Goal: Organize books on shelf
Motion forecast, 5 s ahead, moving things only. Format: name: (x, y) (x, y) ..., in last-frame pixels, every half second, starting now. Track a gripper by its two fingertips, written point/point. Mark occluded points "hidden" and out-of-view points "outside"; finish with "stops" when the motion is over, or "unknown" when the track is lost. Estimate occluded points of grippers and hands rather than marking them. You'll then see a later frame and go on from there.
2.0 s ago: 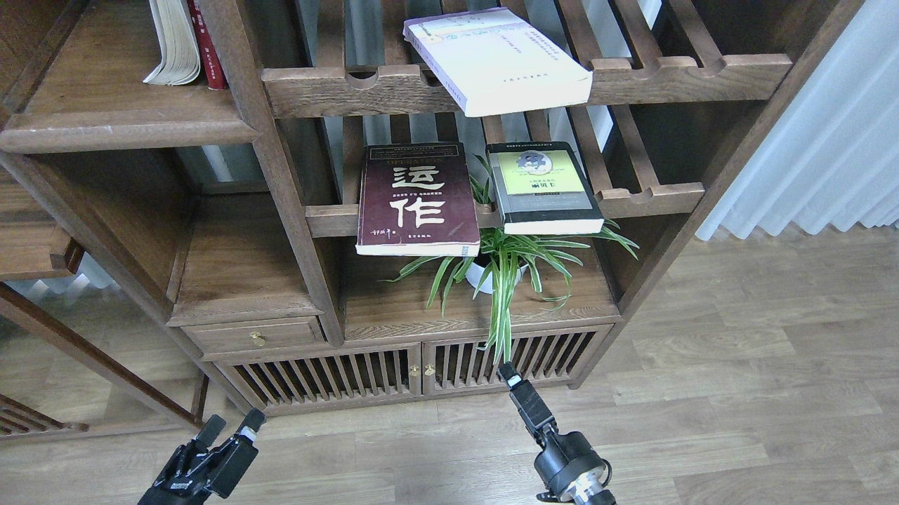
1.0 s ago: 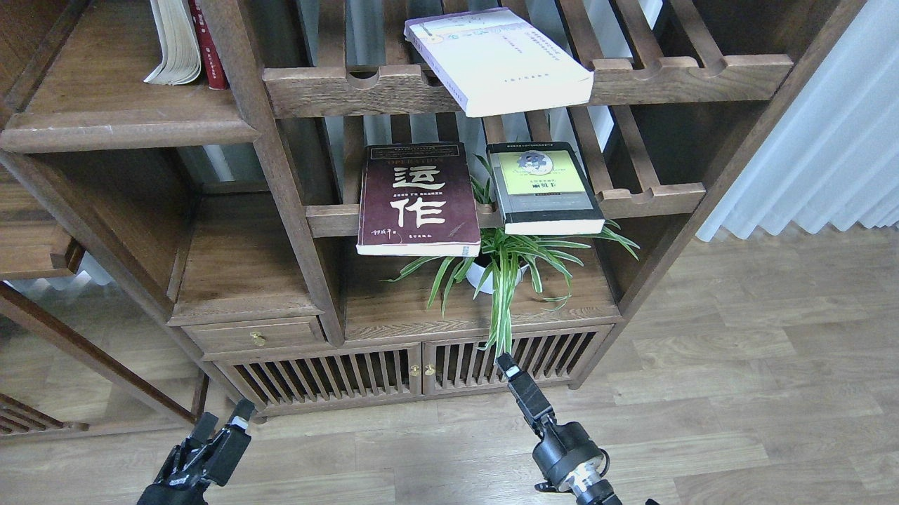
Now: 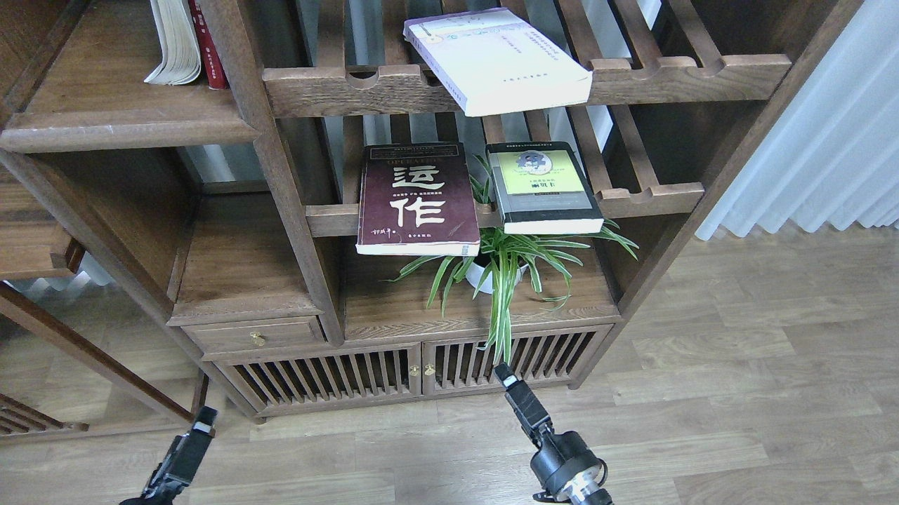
green and black book: (542, 187) (542, 187) (542, 187) (542, 187) (546, 187) (564, 199) (551, 335) (457, 426) (404, 453) (386, 461) (388, 474)
left gripper: (209, 410)/(198, 417) (177, 404)/(170, 414) (163, 400)/(157, 410) (152, 396)/(146, 407) (150, 396)/(144, 408) (153, 401)/(147, 412) (228, 437)/(221, 450) (271, 439)/(271, 481) (328, 452)/(325, 491) (336, 456)/(334, 491) (361, 478)/(351, 501)
right gripper: (500, 368)/(506, 380) (518, 261)/(514, 287) (540, 212)/(530, 251) (560, 208)/(553, 237) (558, 213)/(557, 239) (581, 231)/(574, 261) (577, 366)/(575, 399) (490, 447)/(497, 475) (439, 481)/(444, 503) (423, 492)/(430, 504) outside

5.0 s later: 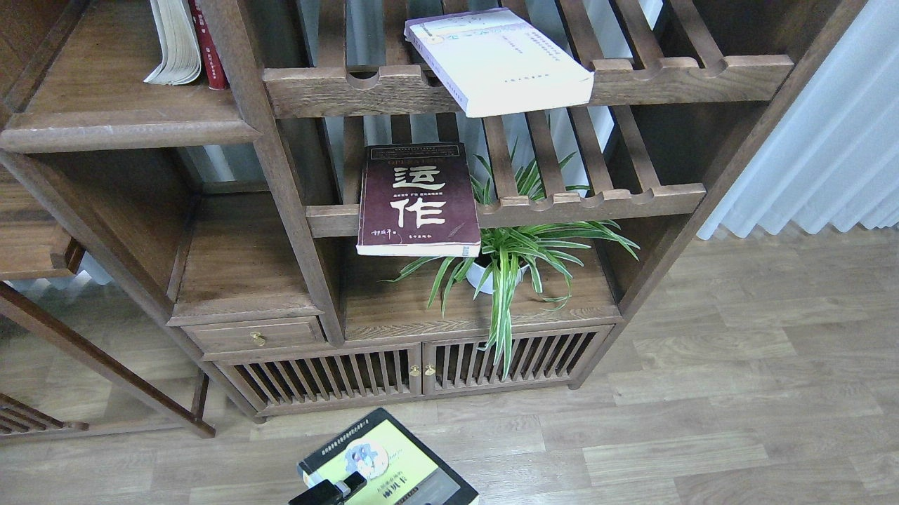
green and black book: (388, 474) (386, 474) (341, 461) (260, 427) (172, 377) (27, 210) (14, 41) (59, 24) (105, 9) (112, 41) (100, 52)
left gripper: (361, 478)/(351, 501) (364, 482)/(353, 503) (322, 463)/(313, 483) (243, 426)/(236, 446) (159, 373)/(153, 390) outside outside outside outside (100, 4)/(120, 3) (105, 28)/(109, 27)
right gripper: outside outside (420, 494)/(420, 504) (417, 448)/(419, 475) (424, 370)/(427, 400) (448, 358)/(448, 386) (451, 356)/(451, 386) (476, 313)/(466, 343) (502, 269)/(481, 300) (505, 267)/(481, 297) (499, 239)/(470, 266)

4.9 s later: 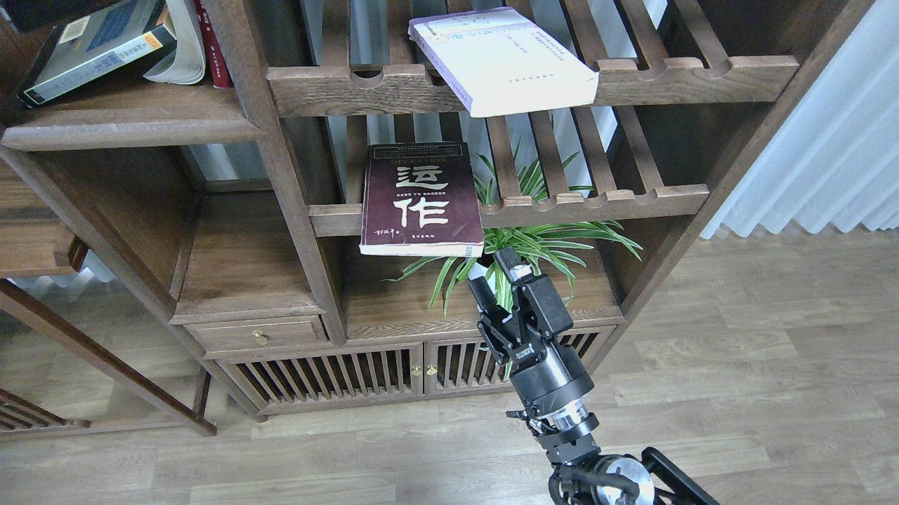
pale lavender book: (497, 60) (497, 60) (497, 60) (499, 60) (498, 62) (494, 84) (485, 214) (467, 300) (455, 341) (445, 359) (427, 339)
left gripper: (95, 0)/(107, 0) (142, 131)/(119, 127) (163, 185)/(127, 181) (168, 189)/(129, 184) (169, 188)/(130, 183) (211, 199)/(184, 200) (274, 248)/(280, 273) (347, 279)/(358, 306) (397, 307)/(397, 335) (435, 335)/(421, 366) (427, 327)/(414, 355)
right gripper: (504, 252)/(475, 279) (482, 186)/(453, 219) (485, 118)/(461, 160) (512, 73)/(491, 125) (528, 76)/(522, 122) (537, 117)/(534, 162) (530, 241)/(531, 283) (511, 320)/(517, 360) (498, 359)/(507, 400) (489, 382)/(500, 422) (497, 386)/(491, 409)

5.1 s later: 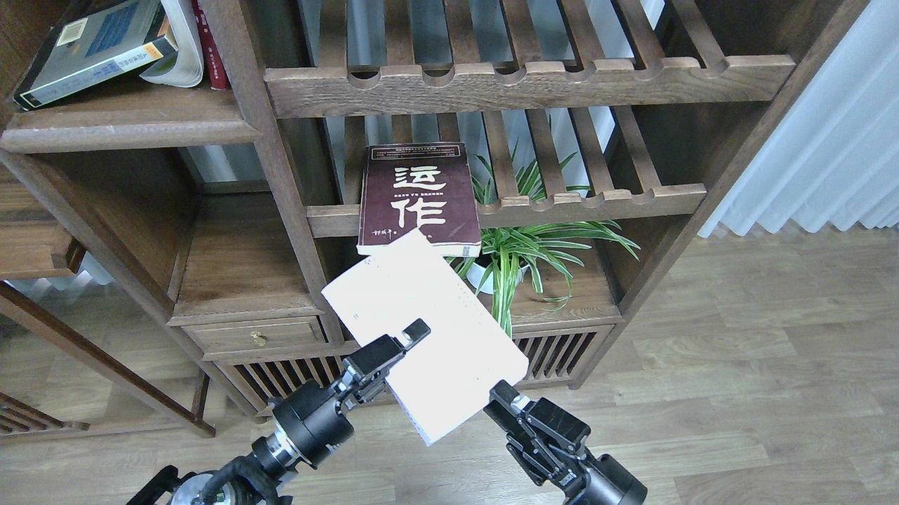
pale lavender book: (424, 335) (297, 212) (169, 93) (20, 6) hidden hidden hidden hidden (85, 25) (98, 31) (95, 31)
left gripper: (426, 325)/(413, 353) (309, 216)/(299, 237) (226, 128)/(216, 147) outside outside outside outside outside outside outside (159, 55)/(124, 50)
right gripper: (499, 387)/(489, 407) (529, 386)/(516, 415) (536, 385)/(525, 414) (537, 377)/(525, 406) (531, 362)/(520, 390) (534, 356)/(521, 384) (532, 353)/(518, 382) (531, 354)/(515, 382) (527, 360)/(512, 389) (510, 367)/(496, 397) (479, 344)/(465, 376)

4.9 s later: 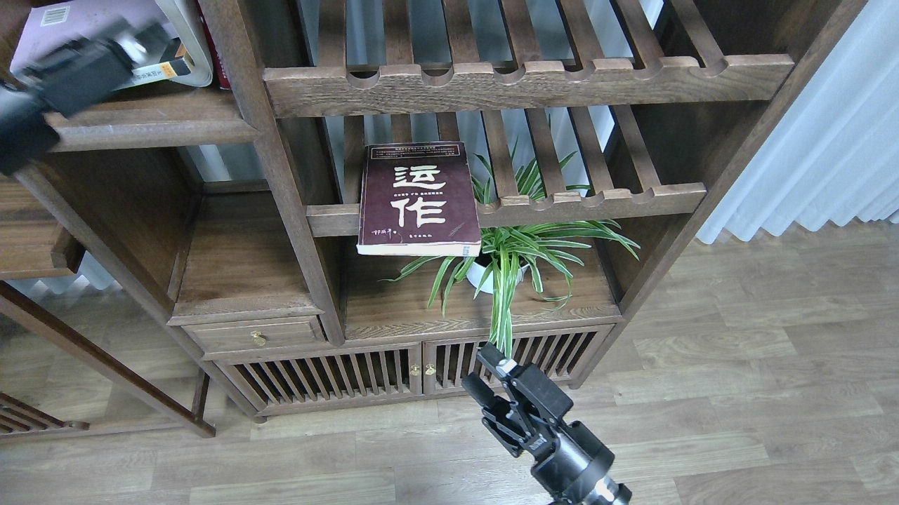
maroon book with white characters: (417, 199) (417, 199) (417, 199) (417, 199) (417, 199) (417, 199) (418, 195) (365, 220) (421, 296) (435, 392) (416, 448)
left gripper: (163, 31)/(126, 25) (144, 144)/(115, 144) (124, 256)/(104, 262) (108, 339)/(94, 349) (104, 335)/(90, 345) (97, 331)/(83, 342) (93, 330)/(79, 341) (120, 358)/(107, 370) (162, 366)/(171, 398) (290, 402)/(304, 437) (365, 437)/(365, 469)
right gripper: (485, 351)/(469, 382) (459, 319)/(450, 354) (433, 287)/(431, 326) (414, 250)/(420, 294) (416, 237)/(420, 280) (420, 218)/(426, 262) (426, 236)/(437, 261) (373, 257)/(385, 286) (437, 336)/(453, 363) (455, 434)/(473, 458) (454, 498)/(469, 502)

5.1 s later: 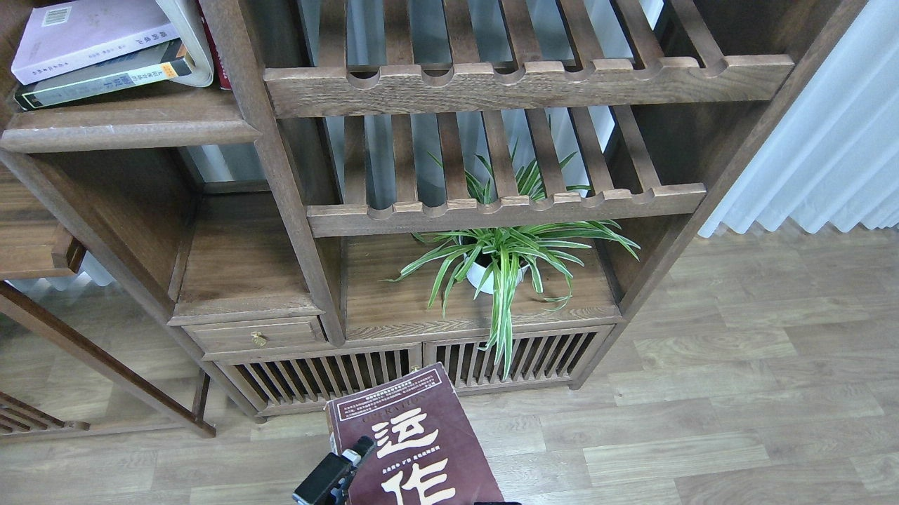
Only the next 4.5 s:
maroon book with white characters: (413, 453) (417, 454) (191, 360) (31, 212) (58, 7) hidden (67, 0) (91, 1) (86, 15) (81, 18)
left gripper: (369, 440)/(367, 473) (389, 470)/(380, 495) (171, 371)/(165, 393) outside outside outside outside outside outside (146, 0)/(112, 0)
right gripper: (455, 504)/(469, 504) outside outside outside (438, 494)/(440, 504) (444, 441)/(449, 465) (446, 397)/(450, 424) (455, 338)/(454, 366) (459, 323)/(458, 351) (465, 300)/(458, 328)

